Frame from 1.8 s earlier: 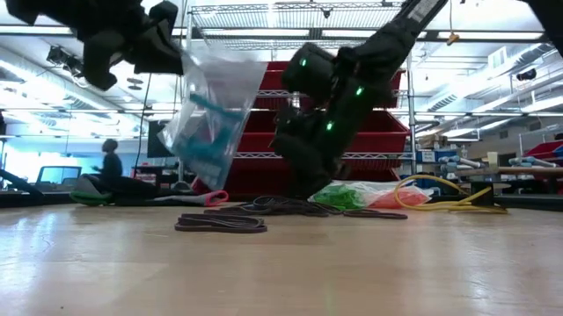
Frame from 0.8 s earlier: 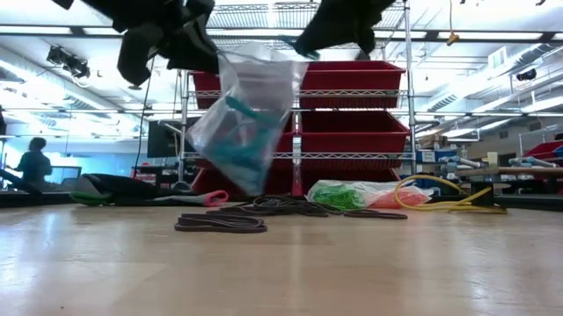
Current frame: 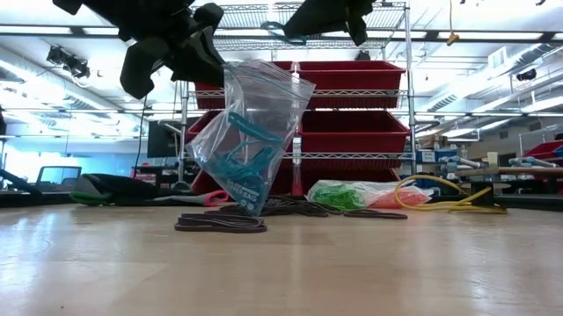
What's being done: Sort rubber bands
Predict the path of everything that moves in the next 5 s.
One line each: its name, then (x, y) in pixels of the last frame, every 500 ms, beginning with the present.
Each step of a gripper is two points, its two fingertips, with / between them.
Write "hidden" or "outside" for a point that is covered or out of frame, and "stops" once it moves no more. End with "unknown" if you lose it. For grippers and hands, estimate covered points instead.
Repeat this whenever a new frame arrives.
clear zipper bag with teal rubber bands: (252, 134) (253, 133) (252, 133) (251, 132) (249, 130) (251, 124) (251, 119) (251, 112) (255, 107) (264, 105) (265, 97)
teal rubber band: (284, 34) (271, 59) (259, 90) (253, 102) (247, 115) (246, 115) (246, 113) (248, 109) (255, 103) (265, 97) (267, 88)
robot's left gripper: (239, 84)/(238, 85) (241, 81)/(240, 82) (242, 79)/(241, 80) (243, 78)/(242, 79) (243, 77)/(243, 77) (244, 76)/(243, 77) (255, 58)/(255, 59) (257, 54)/(257, 55) (257, 54)/(257, 55) (257, 54)/(257, 55) (260, 45)/(260, 46)
robot's right gripper: (284, 35)/(284, 35) (268, 70)/(268, 70) (246, 97)/(246, 97) (246, 106)/(246, 106) (248, 114)/(249, 115) (244, 104)/(250, 109) (244, 105)/(250, 109) (244, 104)/(251, 109) (247, 81)/(253, 86) (255, 60)/(261, 67) (269, 21)/(274, 30)

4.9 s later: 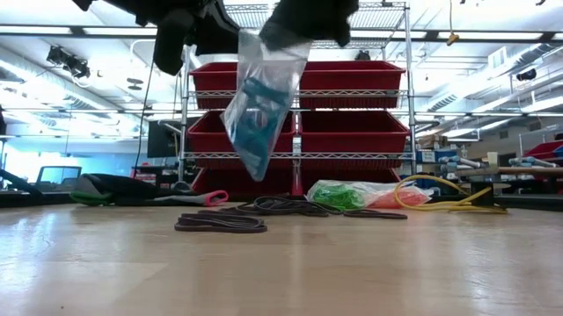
clear zipper bag with teal rubber bands: (263, 100) (271, 83) (280, 66) (281, 57) (281, 47) (283, 60) (286, 69) (284, 70) (283, 70) (289, 74) (314, 98)
teal rubber band: (266, 92) (274, 73) (282, 54) (287, 40) (288, 30) (288, 43) (292, 61) (289, 70) (285, 71) (293, 73) (324, 95)
robot's left gripper: (259, 49)/(259, 49) (267, 27)/(267, 27) (269, 21)/(269, 21) (273, 5)/(273, 4) outside (272, 4)/(272, 3) (253, 33)/(253, 32) (261, 23)/(260, 22) (264, 20)/(263, 19) (259, 28)/(258, 27) (228, 57)/(212, 46)
robot's right gripper: (261, 39)/(267, 47) outside outside outside/(337, 6) outside (318, 6)/(318, 6) (320, 7)/(320, 7) (320, 6)/(320, 6) (320, 6)/(320, 6) (319, 6)/(319, 6) (333, 14)/(333, 14)

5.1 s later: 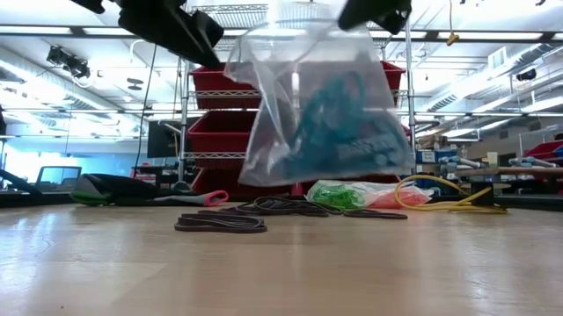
clear zipper bag with teal rubber bands: (321, 105) (304, 86) (345, 114) (336, 114) (297, 88) (303, 92) (309, 95) (315, 98) (317, 102) (312, 98) (302, 104)
teal rubber band: (333, 102) (323, 90) (339, 137) (330, 140) (289, 113) (294, 119) (300, 125) (305, 132) (304, 133) (296, 132) (293, 135)
robot's left gripper: (218, 64)/(202, 56) (218, 66)/(209, 62) (230, 66)/(224, 59) (226, 91)/(222, 80) (230, 95)/(226, 81) (245, 113)/(240, 99) (246, 109)/(241, 97) (244, 101)/(240, 89) (245, 84)/(241, 71) (244, 65)/(243, 61) (236, 50)/(236, 49)
robot's right gripper: (344, 24)/(344, 24) (345, 36)/(345, 36) (346, 42)/(346, 42) (342, 38)/(342, 38) (320, 14)/(320, 14) (318, 17)/(318, 17) (317, 18)/(317, 18) (318, 20)/(318, 20) (322, 22)/(322, 22) (323, 22)/(323, 22) (341, 38)/(341, 38)

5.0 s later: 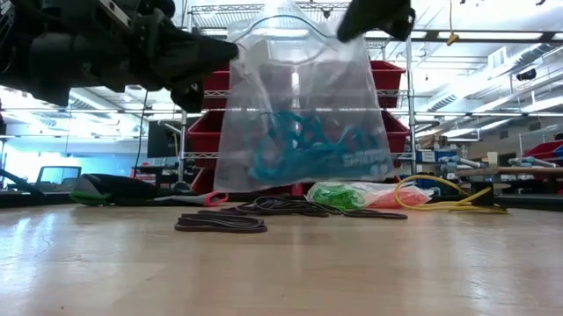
clear zipper bag with teal rubber bands: (302, 104) (287, 101) (294, 98) (253, 121) (252, 120) (253, 121) (255, 123) (256, 126) (263, 138) (260, 135) (256, 130)
teal rubber band: (293, 135) (279, 118) (283, 118) (229, 147) (229, 146) (233, 147) (239, 149) (241, 155) (250, 167) (260, 162) (268, 154)
robot's left gripper: (236, 50)/(236, 49) (212, 40)/(212, 40) (211, 53)/(211, 53) (213, 43)/(213, 43) (218, 28)/(218, 28) (221, 43)/(221, 43) (221, 41)/(221, 41) (220, 49)/(220, 49) (223, 53)/(221, 50) (215, 20)/(203, 1) (253, 15)/(238, 2)
robot's right gripper: (341, 38)/(341, 38) (350, 38)/(350, 38) (342, 24)/(342, 24) (341, 20)/(343, 30) outside (350, 78)/(350, 87) (341, 107)/(343, 112) (338, 114)/(338, 114) (347, 119)/(347, 119) (339, 108)/(339, 108) (304, 61)/(304, 61)

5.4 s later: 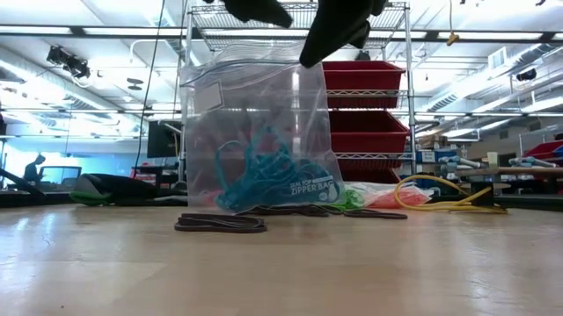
clear zipper bag with teal rubber bands: (259, 130) (256, 131) (255, 131) (255, 131) (256, 134) (243, 134) (241, 131) (241, 131) (236, 131) (232, 134) (237, 138)
teal rubber band: (267, 156) (262, 155) (259, 156) (260, 158) (262, 164) (251, 162) (249, 158) (250, 158) (244, 159) (237, 162) (236, 167)
robot's left gripper: (290, 25)/(280, 16) (297, 51)/(287, 42) (296, 63)/(290, 61) (293, 65)/(288, 63) (287, 78)/(287, 78) (267, 80)/(267, 80) (265, 74)/(265, 74) (266, 73)/(266, 73) (265, 73)/(264, 73) (257, 79)/(257, 79) (250, 86)/(247, 87)
robot's right gripper: (304, 64)/(304, 64) (299, 63)/(299, 63) (296, 63)/(296, 63) (295, 64)/(295, 64) (289, 59)/(289, 59) (310, 74)/(310, 74) (292, 54)/(294, 59) (272, 62)/(278, 69) (274, 67)/(274, 67) (273, 70)/(273, 70) (278, 74)/(278, 74)

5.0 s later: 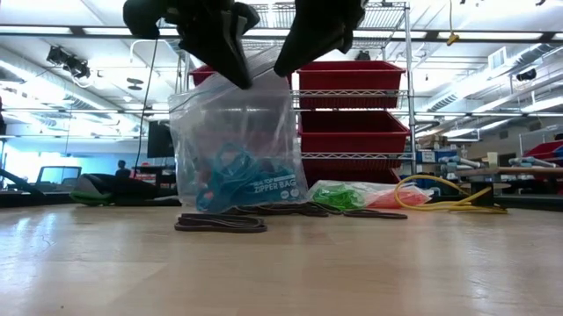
clear zipper bag with teal rubber bands: (237, 138) (231, 142) (224, 147) stops
teal rubber band: (236, 167) (230, 170) (223, 173) (223, 173) (224, 173) (226, 172) (229, 171) (231, 173) (229, 175) stops
robot's left gripper: (250, 86)/(247, 87) (238, 95)/(235, 96) (234, 94)/(234, 94) (234, 94)/(234, 94) (233, 94)/(233, 94) (238, 91)/(238, 91) (239, 91)/(239, 91) (242, 89)/(239, 90) (221, 101)/(221, 101) (219, 102)/(212, 105) (193, 118)/(193, 118)
robot's right gripper: (278, 74)/(278, 74) (278, 73)/(278, 73) (278, 75)/(278, 75) (270, 72)/(277, 78) (279, 104)/(286, 106) (263, 95)/(270, 101) (277, 125)/(277, 126) (268, 119)/(268, 119) stops

